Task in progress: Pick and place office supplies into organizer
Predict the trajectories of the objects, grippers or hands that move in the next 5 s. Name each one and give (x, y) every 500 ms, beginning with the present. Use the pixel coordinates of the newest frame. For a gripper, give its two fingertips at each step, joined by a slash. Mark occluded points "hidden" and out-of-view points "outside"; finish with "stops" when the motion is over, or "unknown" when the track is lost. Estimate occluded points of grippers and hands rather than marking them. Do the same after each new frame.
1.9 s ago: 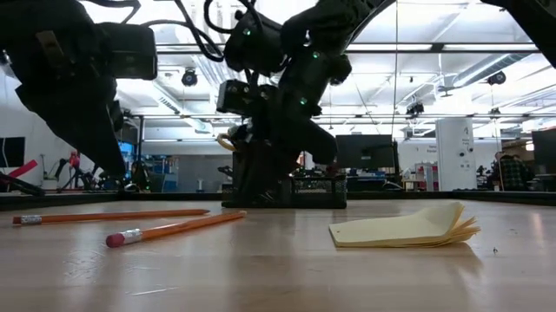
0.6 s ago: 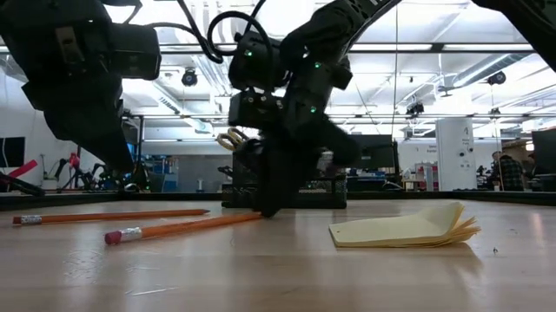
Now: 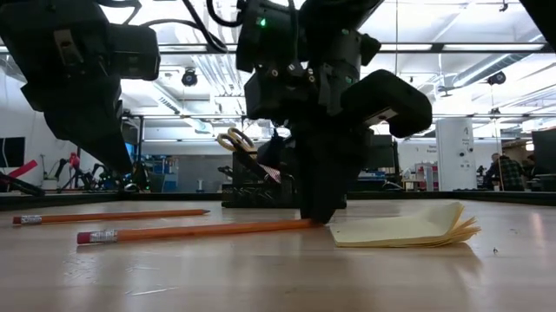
orange pencil: (198, 231) (180, 230) (171, 229) (175, 226) (175, 226) (178, 222) (186, 206) stops
robot's left gripper: (126, 168)/(126, 168) (135, 158)/(135, 158) (99, 164)/(99, 164) (98, 163)/(98, 163) (97, 167)/(97, 167) (100, 167)/(100, 167) (101, 166)/(101, 166) (60, 186)/(57, 183) (75, 188)/(61, 183) (80, 149)/(66, 141) (86, 189)/(70, 187)
robot's right gripper: (319, 232)/(313, 232) (311, 240)/(311, 240) (286, 247)/(286, 247) (282, 224)/(278, 224) (290, 193)/(282, 194) (294, 219)/(293, 219) (291, 231)/(291, 231) (292, 237)/(292, 237) stops

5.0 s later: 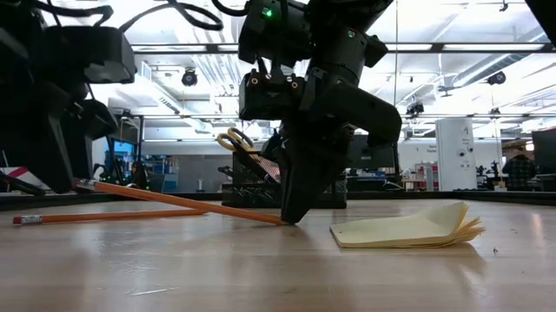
orange pencil: (184, 202) (184, 202) (192, 160) (201, 119) (218, 116) (242, 138) (257, 151) (259, 157) stops
robot's left gripper: (86, 189)/(70, 187) (90, 192)/(83, 191) (87, 196)/(86, 196) (124, 121)/(124, 121) (184, 87)/(183, 87) (221, 100)/(221, 100) (251, 108)/(247, 110) (231, 100)/(222, 106) (146, 100)/(143, 95) (63, 150)/(72, 144) (18, 165)/(31, 160)
robot's right gripper: (294, 239)/(294, 239) (294, 238)/(294, 238) (298, 222)/(298, 222) (342, 180)/(342, 180) (361, 179)/(361, 179) (357, 176)/(357, 176) (347, 171)/(347, 171) (353, 171)/(353, 171) (256, 134)/(256, 134) (186, 154)/(186, 154) (178, 197)/(178, 197)

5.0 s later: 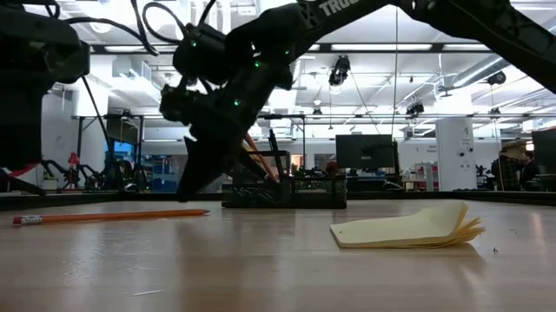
robot's left gripper: (18, 165)/(31, 160) outside/(3, 164) (5, 146)/(14, 138) outside outside outside outside (30, 225)/(35, 222) (2, 218)/(2, 213) outside outside
robot's right gripper: (178, 197)/(178, 197) (217, 218)/(217, 218) (180, 176)/(180, 176) (182, 194)/(182, 194) (193, 213)/(193, 213) (204, 206)/(205, 206) (207, 201)/(207, 201) (206, 149)/(206, 149) (217, 165)/(217, 165) (230, 198)/(230, 198) (232, 203)/(232, 203)

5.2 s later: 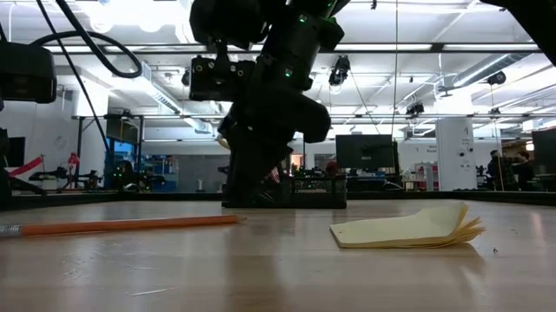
orange pencil: (115, 225) (115, 226) (116, 221) (117, 213) (120, 209) (122, 207) (124, 206) (125, 207) (126, 206) (138, 184) (182, 94)
robot's left gripper: outside outside outside outside outside (0, 200)/outside (19, 191)/(2, 185) (15, 224)/outside (14, 218)/(13, 218) (24, 196)/(24, 196) (122, 87)/(122, 87)
robot's right gripper: (229, 200)/(228, 199) (240, 208)/(233, 205) (239, 216)/(237, 215) (241, 222)/(240, 222) (246, 227)/(246, 227) (247, 228)/(247, 228) (245, 229)/(245, 229) (242, 227)/(242, 227) (242, 227)/(242, 227) (281, 189)/(280, 189) (349, 88)/(349, 89)

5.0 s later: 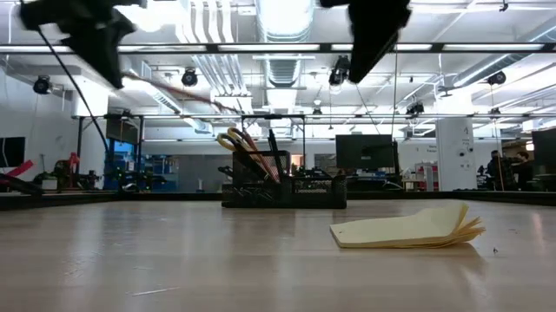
orange pencil: (182, 94) (224, 99) (243, 128) (245, 144) (244, 152) stops
robot's left gripper: (122, 87)/(122, 87) (174, 75)/(174, 75) (210, 106)/(210, 106) (205, 119)/(205, 119) (211, 113)/(211, 114) (202, 78)/(205, 77) (195, 115)/(204, 113) (214, 128)/(223, 125) (205, 114)/(212, 111) (216, 52)/(221, 42) (257, 54)/(258, 37)
robot's right gripper: (349, 88)/(349, 89) (376, 82)/(377, 83) (362, 81)/(363, 82) (367, 96)/(368, 97) (357, 97)/(359, 98) (318, 93)/(319, 94) (307, 75)/(308, 76) (309, 77)/(310, 78) (319, 84)/(320, 85) (353, 88)/(353, 90) (478, 133)/(469, 133)

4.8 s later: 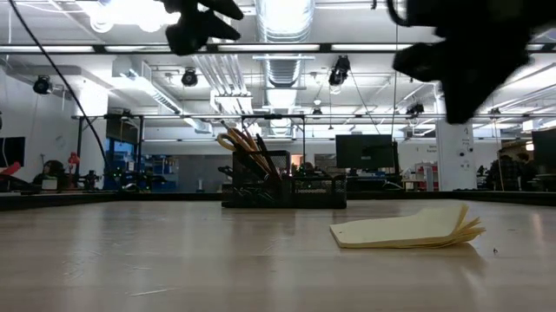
yellow sticky note pad: (409, 229) (409, 229) (409, 229) (401, 229) (381, 228) (347, 211) (329, 182) (334, 134) (324, 162) (315, 185) (314, 192)
robot's left gripper: (238, 34)/(240, 19) (288, 102)/(289, 83) (318, 147)/(322, 126) (328, 159)/(334, 135) (326, 163)/(332, 139) (325, 156)/(330, 130) (233, 115)/(236, 101) (224, 63)/(228, 47) (215, 93)/(221, 77) (219, 79)/(225, 61) (218, 71)/(225, 52)
robot's right gripper: (449, 123)/(445, 123) (480, 157)/(442, 152) (499, 224)/(435, 204) (469, 240)/(408, 213) (436, 244)/(405, 228) (372, 249)/(372, 249) (332, 155)/(332, 155) (330, 121)/(330, 121) (315, 142)/(315, 142) (307, 176)/(307, 176) (301, 158)/(300, 153)

